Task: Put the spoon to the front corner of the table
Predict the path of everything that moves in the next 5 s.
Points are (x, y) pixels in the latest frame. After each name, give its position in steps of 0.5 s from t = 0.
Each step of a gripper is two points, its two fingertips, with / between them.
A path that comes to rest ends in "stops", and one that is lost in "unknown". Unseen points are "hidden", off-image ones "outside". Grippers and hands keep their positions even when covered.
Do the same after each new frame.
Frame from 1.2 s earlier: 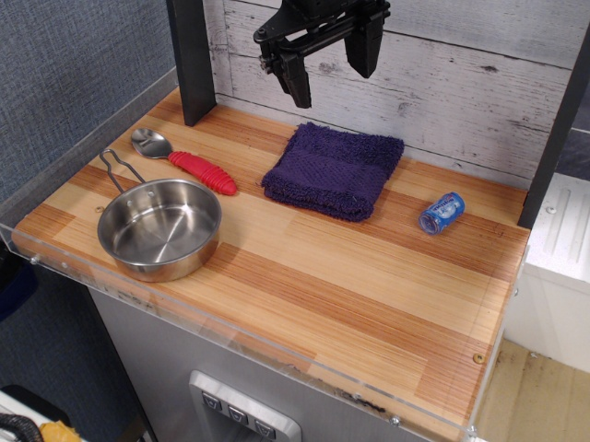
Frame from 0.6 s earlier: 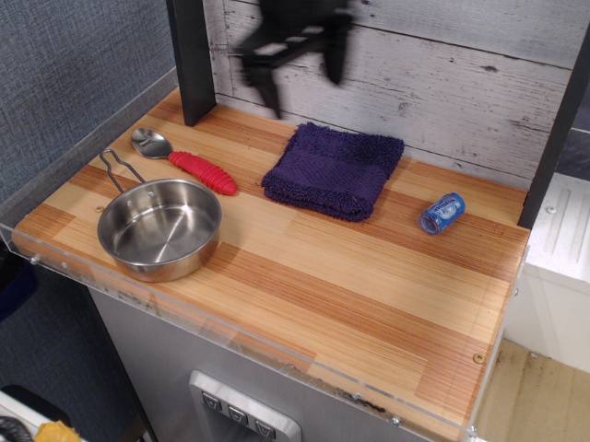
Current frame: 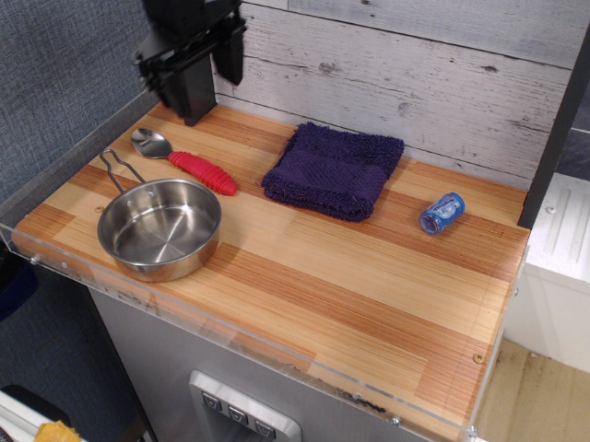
spoon with red handle: (185, 163) (185, 163) (185, 163) (185, 163) (183, 165) (183, 164) (191, 149) (196, 104) (231, 118) (291, 186) (319, 263)
black robot gripper: (183, 117)/(235, 85) (170, 144)/(221, 114) (160, 168)/(210, 141) (155, 184)/(205, 160) (161, 185)/(203, 166) (174, 179)/(196, 166) (183, 167)/(205, 151) (188, 124)/(211, 106) (223, 142)/(249, 122) (280, 214)/(313, 191) (306, 286)/(342, 262)

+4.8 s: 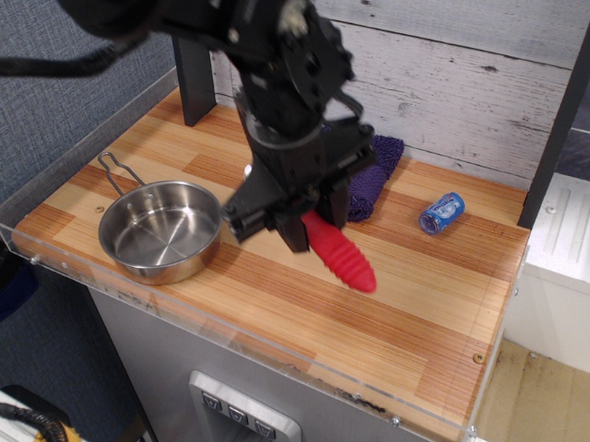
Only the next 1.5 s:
spoon with red handle: (313, 228) (326, 303) (328, 324) (316, 329)
black robot gripper: (301, 252)/(336, 228) (312, 324)/(348, 301) (314, 345)/(350, 325) (294, 351)/(350, 316)

